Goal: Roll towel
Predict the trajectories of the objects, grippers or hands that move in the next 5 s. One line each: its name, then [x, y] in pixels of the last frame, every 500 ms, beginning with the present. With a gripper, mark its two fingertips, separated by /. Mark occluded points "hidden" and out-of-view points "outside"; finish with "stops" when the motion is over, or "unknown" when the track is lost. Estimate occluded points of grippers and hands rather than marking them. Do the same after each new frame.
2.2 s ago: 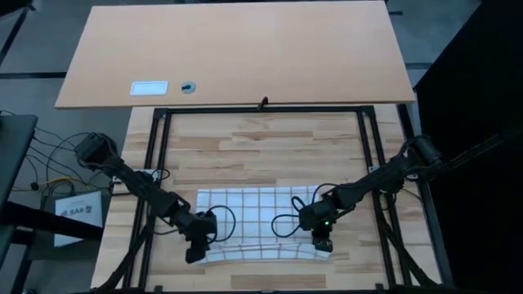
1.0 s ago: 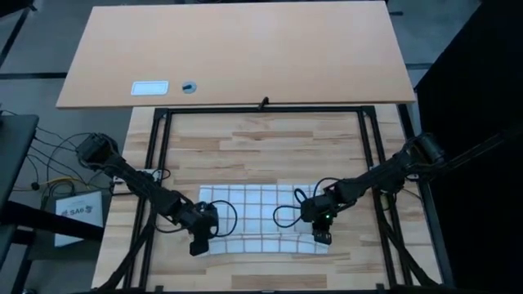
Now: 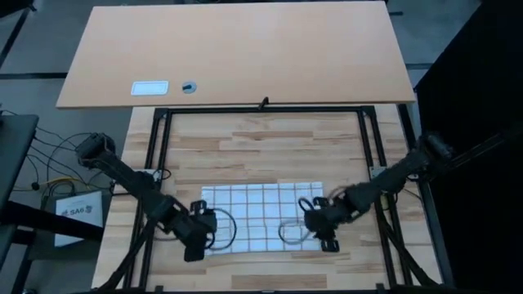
robot's left gripper: [212, 231]/[211, 239] [211, 233]/[211, 240] [208, 238]/[209, 245] [227, 244]/[226, 252] [216, 240]/[217, 249] [218, 227]/[219, 236] [212, 222]/[213, 234] [214, 241]/[214, 252] [223, 237]/[225, 248] [224, 236]/[225, 246] [221, 259]/[220, 271]
robot's right gripper: [313, 236]/[312, 230] [315, 236]/[315, 229] [316, 238]/[315, 231] [307, 238]/[307, 232] [321, 251]/[320, 243] [321, 241]/[321, 233] [317, 233]/[318, 219] [315, 251]/[315, 238] [311, 254]/[311, 242] [316, 250]/[316, 238] [317, 251]/[318, 239]

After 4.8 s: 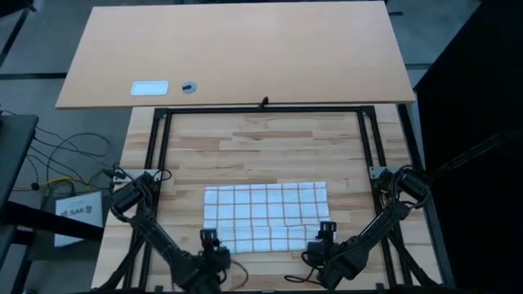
white checkered towel: [267, 217] [267, 217] [267, 216] [267, 216] [267, 216] [267, 222] [266, 242] [267, 250] [267, 252] stops
robot's left gripper: [221, 242]/[222, 253] [222, 245]/[222, 255] [222, 239]/[224, 249] [222, 240]/[224, 247] [222, 244]/[222, 244] [218, 252]/[218, 252] [215, 275]/[215, 275] [213, 284]/[213, 284] [212, 282]/[212, 282] [213, 279]/[213, 279] [215, 267]/[215, 267]
robot's right gripper: [316, 250]/[317, 238] [318, 251]/[318, 239] [319, 251]/[319, 238] [318, 249]/[319, 240] [320, 245]/[320, 245] [321, 251]/[321, 251] [325, 271]/[325, 271] [327, 286]/[327, 286] [328, 287]/[328, 287] [324, 268]/[324, 268] [321, 259]/[321, 259]

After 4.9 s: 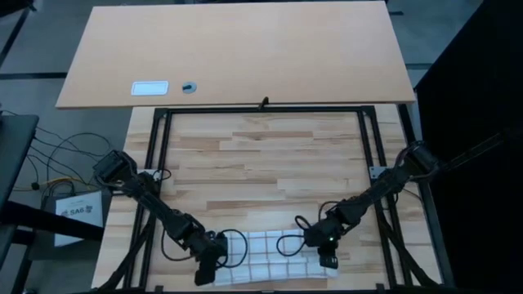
robot's left gripper: [215, 272]/[215, 272] [217, 263]/[217, 263] [218, 263]/[218, 263] [217, 256]/[217, 261] [215, 230]/[216, 236] [213, 224]/[215, 232] [215, 243]/[217, 251] [216, 244]/[218, 252] [219, 271]/[218, 279] [214, 282]/[214, 289] [220, 276]/[220, 283]
robot's right gripper: [321, 262]/[321, 262] [321, 257]/[321, 257] [321, 256]/[321, 256] [321, 252]/[321, 246] [319, 237]/[318, 231] [323, 230]/[323, 221] [322, 252]/[322, 243] [319, 252]/[319, 244] [319, 272]/[318, 263] [320, 281]/[320, 271] [321, 281]/[319, 265]

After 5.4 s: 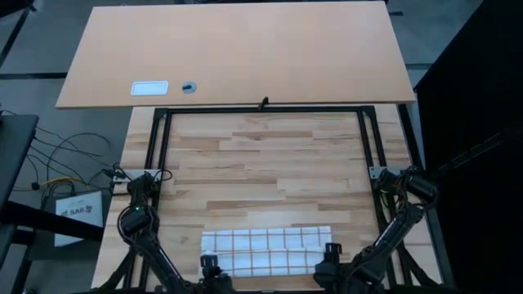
white checkered towel: [268, 252] [268, 252] [269, 252] [269, 258] [269, 269] [268, 259] [269, 242] [269, 228] [270, 218] [270, 209] [269, 202]
robot's left gripper: [223, 272]/[224, 281] [219, 265]/[220, 275] [222, 266]/[223, 272] [219, 278]/[219, 278] [216, 289]/[216, 289] [215, 275]/[215, 275] [211, 253]/[211, 253] [213, 234]/[213, 234] [217, 218]/[217, 218] [217, 202]/[217, 202] [218, 200]/[218, 200]
robot's right gripper: [321, 282]/[320, 265] [325, 284]/[324, 268] [325, 275]/[324, 261] [328, 279]/[328, 279] outside [331, 279]/[331, 279] [326, 252]/[326, 252] [322, 237]/[322, 237] [321, 232]/[321, 232] [317, 223]/[317, 223] [317, 213]/[317, 213]

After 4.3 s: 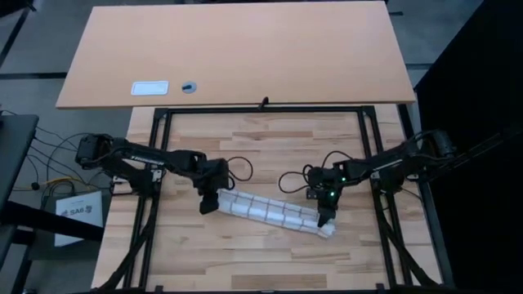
white checkered towel: [270, 212] [270, 205] [269, 198] [268, 191] [265, 186] [264, 192] stops
robot's left gripper: [219, 205]/[219, 205] [218, 201]/[218, 201] [220, 198]/[220, 199] [219, 192]/[220, 195] [224, 166]/[227, 171] [226, 185]/[227, 192] [219, 213]/[221, 220] [223, 211]/[224, 219] [206, 188]/[208, 197] [204, 189]/[205, 200] [211, 190]/[212, 200]
robot's right gripper: [319, 227]/[319, 227] [319, 219]/[319, 219] [314, 203]/[314, 203] [313, 198]/[314, 197] [308, 180]/[310, 178] [306, 204]/[306, 200] [305, 231]/[305, 225] [296, 232]/[296, 226] [291, 213]/[293, 208] [293, 209]/[297, 198] [306, 226]/[309, 212]

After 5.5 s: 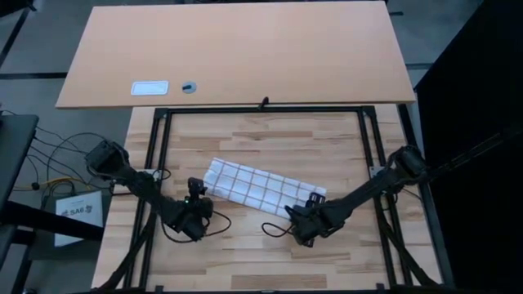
white checkered towel: [264, 192] [265, 192] [265, 193] [265, 194] [265, 194] [262, 223] [264, 227] [267, 217] [268, 210] [268, 204] [271, 196]
robot's left gripper: [207, 189]/[207, 198] [214, 181]/[214, 190] [214, 181]/[214, 190] [215, 180]/[215, 188] [210, 189]/[210, 189] [206, 223]/[206, 223] [203, 226]/[203, 226] [208, 208]/[208, 208] [212, 194]/[212, 194] [215, 192]/[215, 193] [217, 168]/[218, 173]
robot's right gripper: [300, 225]/[304, 212] [297, 225]/[301, 212] [308, 222]/[310, 208] [312, 220]/[314, 209] [313, 223]/[313, 223] [316, 247]/[316, 247] [316, 244]/[316, 244] [319, 226]/[319, 226] [317, 206]/[317, 206] [318, 204]/[319, 203] [321, 205]/[321, 205]

